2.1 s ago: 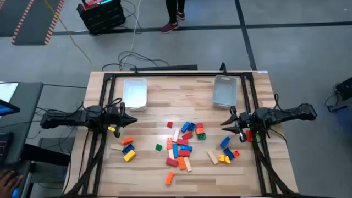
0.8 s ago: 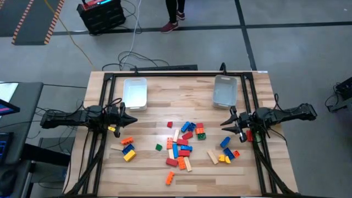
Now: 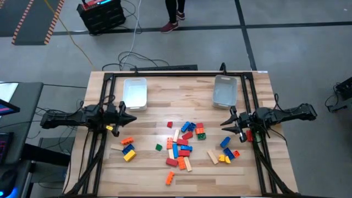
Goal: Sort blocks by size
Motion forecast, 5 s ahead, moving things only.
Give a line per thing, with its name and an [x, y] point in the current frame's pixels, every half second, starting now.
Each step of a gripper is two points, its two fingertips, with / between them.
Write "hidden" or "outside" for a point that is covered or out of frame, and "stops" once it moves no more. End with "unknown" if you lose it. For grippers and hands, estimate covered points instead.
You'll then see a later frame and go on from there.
robot's left gripper: [137, 118]/[137, 118] [137, 120]/[137, 120] [137, 116]/[137, 117] [136, 110]/[136, 114] [134, 106]/[134, 110] [141, 108]/[142, 112] [147, 110]/[148, 116] stops
robot's right gripper: [222, 130]/[220, 125] [222, 129]/[220, 124] [224, 126]/[222, 122] [217, 130]/[216, 126] [209, 134]/[208, 129] [205, 141]/[204, 133] [204, 144]/[203, 134] [203, 143]/[201, 133] [202, 139]/[201, 134] [211, 120]/[211, 116] [222, 98]/[224, 94]

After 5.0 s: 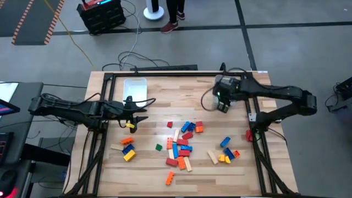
small red cube: [170, 124] [170, 124] [170, 124] [170, 124] [170, 124] [170, 125] [170, 125] [169, 125] [171, 125] [177, 124] [183, 123]
robot's left gripper: [147, 111]/[149, 117] [145, 118]/[146, 124] [146, 121]/[147, 126] [149, 128]/[149, 134] [165, 120]/[165, 126] [170, 117]/[170, 125] [172, 121]/[171, 128] [173, 123]/[172, 129] [174, 119]/[174, 124] [184, 119]/[183, 123] [186, 123]/[185, 127]
robot's right gripper: [222, 98]/[224, 94] [221, 99]/[224, 95] [217, 100]/[220, 92] [203, 114]/[205, 105] [196, 133]/[197, 123] [201, 135]/[202, 125] [199, 136]/[200, 126] [199, 137]/[199, 127] [196, 137]/[195, 127] [192, 130]/[192, 121] [184, 127]/[183, 119]

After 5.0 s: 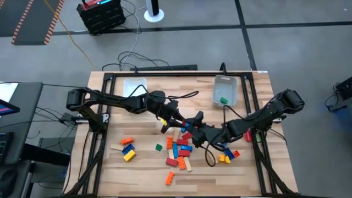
small red cube: [183, 123] [185, 127] [184, 127] hidden hidden hidden hidden hidden [224, 93] stops
robot's left gripper: [186, 123]/[185, 127] [187, 125]/[185, 129] [187, 125]/[185, 130] [181, 115]/[179, 124] [172, 109]/[172, 118] [169, 114]/[169, 123] [164, 119]/[165, 128] [160, 119]/[161, 128] stops
robot's right gripper: [184, 127]/[183, 119] [181, 129]/[180, 121] [180, 128]/[180, 123] [183, 128]/[183, 123] [206, 105]/[207, 99] [220, 92]/[224, 88] [222, 93]/[228, 87] [214, 98]/[219, 92] [211, 133]/[213, 125] [226, 145]/[227, 137] [229, 145]/[227, 136]

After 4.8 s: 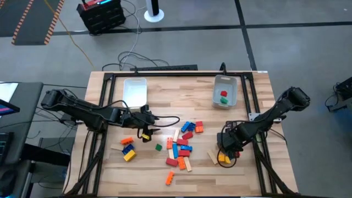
long blue studded brick: hidden hidden hidden hidden hidden [176, 123] [175, 123] [174, 122] [167, 114] [145, 95] hidden
robot's left gripper: [160, 119]/[160, 129] [159, 119]/[160, 129] [158, 120]/[159, 129] [163, 119]/[164, 129] [174, 121]/[175, 131] [178, 118]/[178, 128] [179, 120]/[179, 126] [179, 121]/[179, 125] [170, 111]/[170, 115] [137, 93]/[139, 96] [134, 90]/[137, 92]
robot's right gripper: [228, 145]/[228, 136] [229, 144]/[226, 136] [227, 142]/[226, 137] [208, 130]/[208, 125] [184, 125]/[184, 119] [174, 125]/[174, 120] [171, 125]/[172, 119] [172, 127]/[172, 118] [188, 124]/[189, 113] [197, 132]/[198, 122] [196, 133]/[198, 123]

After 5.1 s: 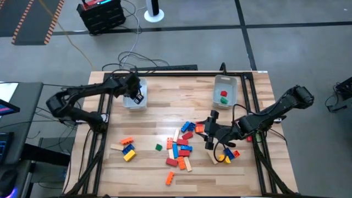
long blue studded brick: [185, 127] [185, 127] [185, 127] [185, 127] hidden hidden hidden hidden [177, 117] [171, 119] [165, 120]
robot's left gripper: [134, 92]/[136, 94] [135, 94]/[138, 97] [140, 92]/[143, 95] [154, 105]/[156, 110] [151, 107]/[153, 112] [151, 107]/[153, 113] [152, 107]/[153, 112] [151, 107]/[152, 113] [153, 107]/[154, 112] [164, 111]/[165, 116] [175, 118]/[176, 124]
robot's right gripper: [196, 133]/[198, 123] [196, 133]/[198, 123] [196, 132]/[198, 123] [187, 130]/[187, 121] [186, 129]/[184, 121] [184, 130]/[181, 122] [181, 127]/[179, 119] [181, 128]/[179, 121] [179, 121]/[178, 116] [168, 123]/[168, 116] [163, 124]/[163, 116]

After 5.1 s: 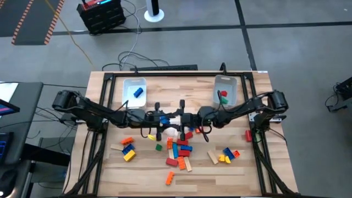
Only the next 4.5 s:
long blue studded brick: [164, 120] [166, 122] [166, 122] [166, 121] [166, 122] [166, 123] [164, 118] [159, 108] hidden hidden
robot's left gripper: [176, 118]/[176, 124] [176, 123]/[176, 130] [176, 120]/[176, 126] [175, 115]/[176, 122] [176, 120]/[176, 126] [176, 120]/[176, 126] [175, 116]/[176, 122] [152, 94]/[155, 98] [135, 86]/[138, 89] [135, 89]/[139, 93]
robot's right gripper: [163, 124]/[163, 117] [164, 126]/[165, 118] [164, 126]/[164, 118] [164, 125]/[164, 118] [164, 126]/[164, 118] [164, 126]/[165, 116] [177, 122]/[177, 111] [187, 130]/[189, 120] stops

